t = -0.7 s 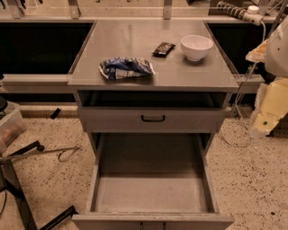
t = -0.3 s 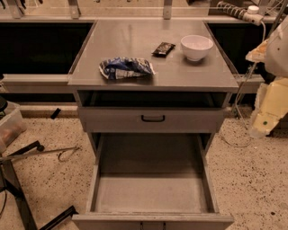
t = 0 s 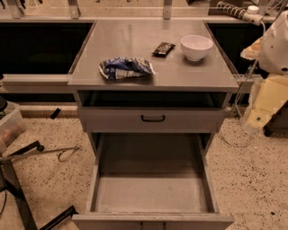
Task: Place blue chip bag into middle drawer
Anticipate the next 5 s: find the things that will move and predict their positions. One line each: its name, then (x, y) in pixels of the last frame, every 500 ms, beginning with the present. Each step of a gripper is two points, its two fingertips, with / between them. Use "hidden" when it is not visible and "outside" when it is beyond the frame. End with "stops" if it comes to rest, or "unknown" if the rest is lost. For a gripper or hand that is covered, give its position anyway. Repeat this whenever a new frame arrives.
blue chip bag: (127, 68) (127, 68) (127, 68) (127, 68) (127, 68) (127, 68) (126, 68) (125, 68) (125, 69) (129, 69) (139, 67)
robot gripper: (248, 130)/(242, 55) (208, 108)/(204, 43) (182, 96)/(179, 35) (164, 91)/(161, 33) (144, 92)/(141, 39) (130, 89)/(128, 40) (124, 88)/(121, 44) (122, 87)/(118, 51) (122, 86)/(118, 58) (125, 84)/(121, 59) (131, 79)/(131, 57)

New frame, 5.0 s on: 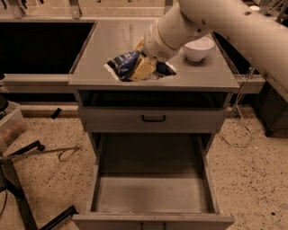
blue chip bag: (139, 67) (150, 75) (151, 88) (152, 110) (165, 143) (166, 153) (168, 164) (160, 169) (156, 171) (152, 173) (144, 174)
robot gripper: (131, 79)/(131, 57) (141, 87)/(142, 64) (143, 100)/(144, 77) (146, 121)/(146, 99) (162, 153)/(160, 131) (164, 163)/(161, 142) (167, 173)/(162, 152) (159, 177)/(156, 158) (156, 179)/(153, 161) (151, 181)/(149, 163) (144, 182)/(142, 165)

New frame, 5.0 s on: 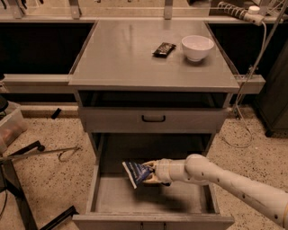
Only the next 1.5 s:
blue chip bag: (144, 174) (145, 176) (146, 179) (147, 180)
robot gripper: (144, 182)/(142, 165) (144, 184)/(143, 167) (145, 186)/(143, 169) (146, 187)/(144, 171)

